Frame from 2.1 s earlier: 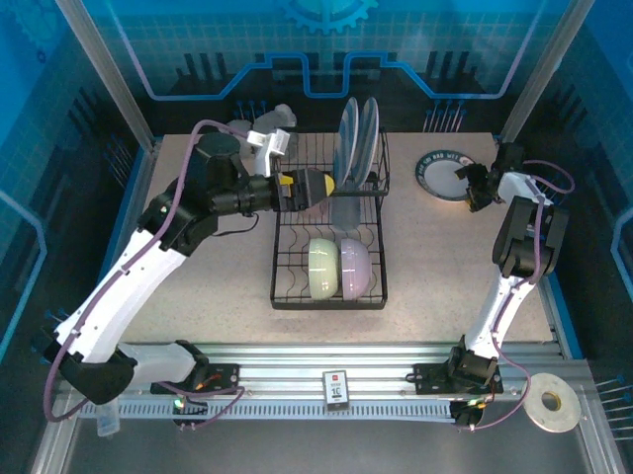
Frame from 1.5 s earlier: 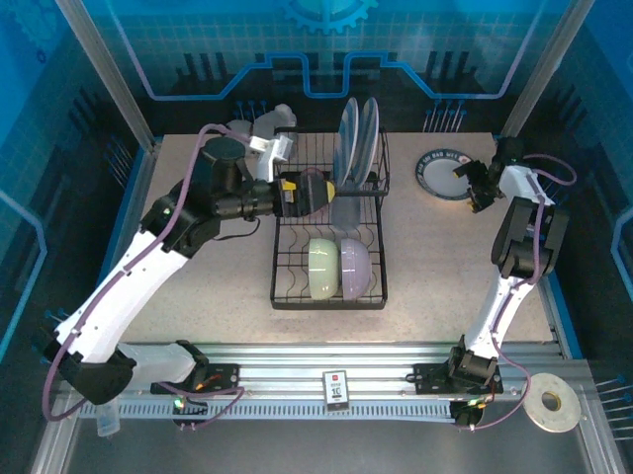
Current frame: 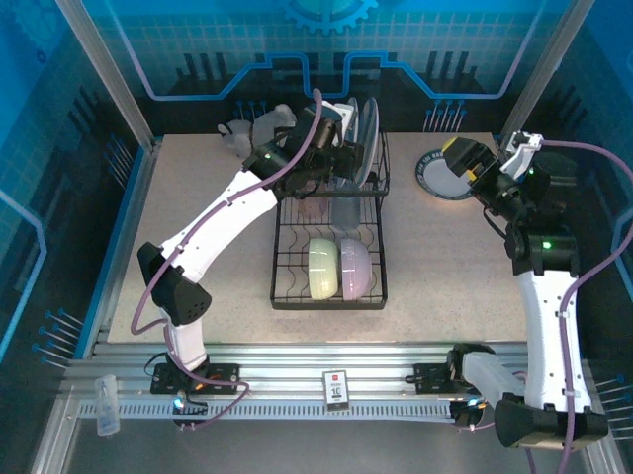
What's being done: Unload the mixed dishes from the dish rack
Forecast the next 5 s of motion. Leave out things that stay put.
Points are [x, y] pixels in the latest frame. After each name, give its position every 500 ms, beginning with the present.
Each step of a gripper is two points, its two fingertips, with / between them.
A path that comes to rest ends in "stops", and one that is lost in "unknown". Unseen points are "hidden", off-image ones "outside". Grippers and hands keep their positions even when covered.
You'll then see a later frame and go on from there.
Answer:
blue and white striped plate: [346, 143] [344, 142] [339, 137] [322, 130] [316, 133] [322, 172] [318, 173] [315, 169] [316, 171] [316, 170] [333, 160]
robot's left gripper: [344, 150]/[357, 153] [347, 146]/[348, 146] [339, 148]/[340, 148] [315, 133]/[316, 134] [297, 168]/[298, 169] [308, 212]/[308, 213] [301, 207]/[301, 208] [302, 206]/[303, 207] [304, 209]/[305, 209] [304, 208]/[305, 209] [296, 188]/[311, 225]
robot's right gripper: [448, 145]/[467, 166] [450, 150]/[468, 170] [450, 151]/[466, 171] [454, 138]/[469, 159] [425, 153]/[439, 174] [390, 132]/[407, 153] [349, 150]/[373, 166] [345, 156]/[365, 166] [350, 161]/[359, 165] [356, 162]/[357, 163] [355, 162]/[356, 163]

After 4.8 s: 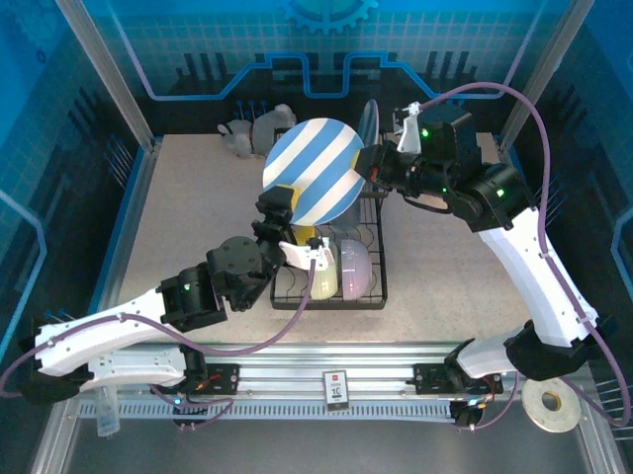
blue and white striped plate: [315, 172] [360, 142] [403, 125] [443, 130] [460, 146] [457, 157] [452, 168] [453, 168] [452, 169] [451, 172] [451, 175]
robot's left gripper: [298, 190]/[309, 223] [275, 169]/[313, 211] [267, 151]/[307, 176] [283, 147]/[319, 161] [311, 153]/[345, 159] [323, 153]/[356, 152] [328, 153]/[362, 149] [334, 157]/[368, 154] [335, 157]/[370, 154] [336, 162]/[370, 160] [348, 162]/[379, 166]
robot's right gripper: [355, 163]/[356, 163] [373, 150]/[374, 151] [474, 123]/[474, 124] [492, 134]/[492, 135] [483, 160]/[484, 160] [478, 173]/[478, 173] [473, 180]/[473, 180] [474, 179]/[474, 180] [472, 180]/[473, 181] [470, 180]/[471, 187] [468, 172]/[472, 194]

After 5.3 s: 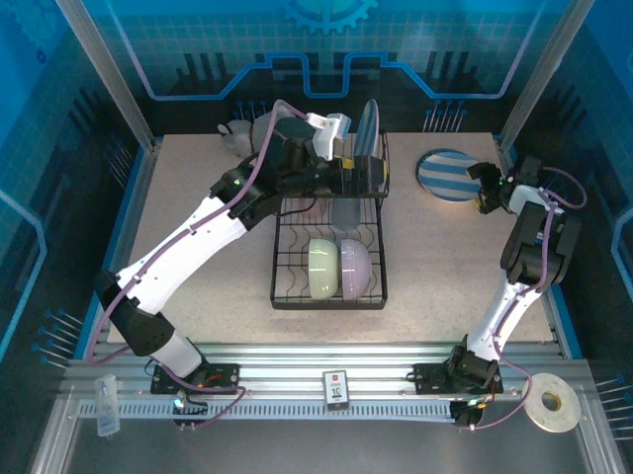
blue and white striped plate: [366, 144] [366, 144] [366, 144] [366, 144] [367, 144] [366, 142] [365, 140] [363, 139] [359, 141] [352, 129] [363, 135]
robot's left gripper: [352, 164]/[384, 169] [350, 166]/[382, 171] [344, 166]/[377, 171] [358, 163]/[393, 172] [360, 153]/[386, 160] [364, 152]/[376, 156] [370, 156]/[373, 158] [366, 155]/[366, 155] [359, 157]/[359, 158] [350, 148]/[350, 148] [343, 150]/[344, 150]
robot's right gripper: [468, 174]/[474, 198] [462, 167]/[471, 190] [454, 175]/[466, 197] [456, 156]/[471, 178] [441, 153]/[455, 176] [433, 147]/[449, 173] [437, 126]/[451, 145] [439, 124]/[451, 139] [439, 123]/[451, 139] [438, 124]/[450, 140] [441, 118]/[453, 136]

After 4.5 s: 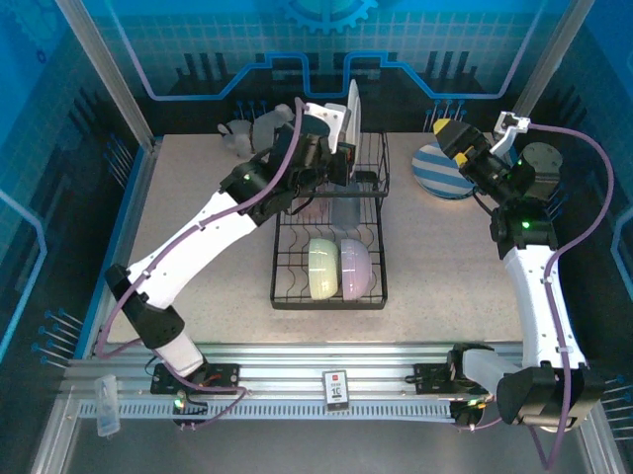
blue and white striped plate: [352, 129] [363, 135] [373, 142] [381, 143] [382, 140] [382, 139] [381, 137] [381, 134] [396, 129] [439, 145] [450, 173]
robot's left gripper: [350, 148]/[350, 148] [343, 150]/[344, 150] [358, 177]/[358, 177] [360, 177]/[360, 177] [362, 173]/[362, 174] [361, 175]/[361, 175] [360, 173]/[360, 174] [359, 162]/[363, 187] [329, 136]/[351, 177] [264, 122]/[305, 149] [261, 148]/[299, 160]
robot's right gripper: [438, 124]/[450, 140] [441, 117]/[453, 136] [428, 103]/[440, 125] [416, 117]/[433, 139] [410, 128]/[424, 144] [410, 132]/[417, 141] [413, 135]/[415, 137] [413, 137]/[414, 138] [430, 129]/[431, 131] [480, 153]/[480, 154] [478, 189]/[478, 190]

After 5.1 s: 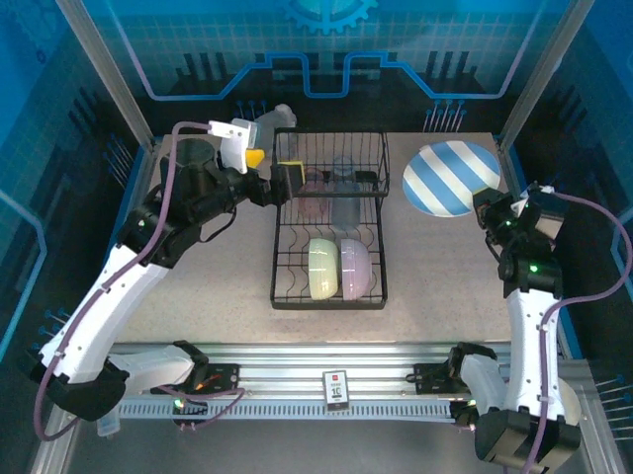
blue and white striped plate: [451, 179] [446, 184] [446, 174] [448, 165] [449, 166] [448, 168] [449, 172] [451, 177] stops
robot's left gripper: [264, 154]/[300, 165] [268, 169]/[301, 179] [260, 171]/[294, 173] [262, 177]/[294, 175] [258, 186]/[291, 179] [256, 192]/[288, 184] [246, 206]/[278, 198] [238, 225]/[270, 219] [242, 238]/[272, 236] [243, 246]/[273, 247] [260, 252]/[286, 250]
robot's right gripper: [478, 192]/[478, 193] [469, 199]/[469, 200] [464, 180]/[464, 181] [464, 175]/[465, 176] [467, 178]/[467, 180] [463, 177]/[464, 186] [462, 167]/[467, 191] [458, 173]/[466, 202] [451, 185]/[461, 214] [438, 193]/[448, 223] [430, 200]/[442, 228]

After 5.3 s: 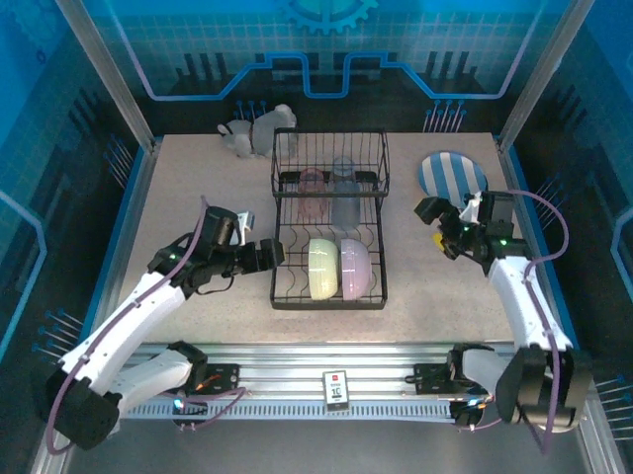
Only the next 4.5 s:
robot's left gripper: [254, 259]/[281, 253] [254, 266]/[275, 260] [264, 283]/[276, 278] [246, 274]/[262, 267] [275, 264]/[291, 258] [306, 264]/[315, 261] [318, 261]/[322, 258] [323, 259]/[324, 258] stops
robot's right gripper: [416, 210]/[432, 235] [400, 234]/[420, 255] [403, 228]/[426, 247] [387, 211]/[408, 230] [371, 223]/[394, 237] [363, 249]/[391, 257] [354, 260]/[383, 266] [349, 261]/[378, 267] [353, 257]/[382, 264] [359, 253]/[388, 262]

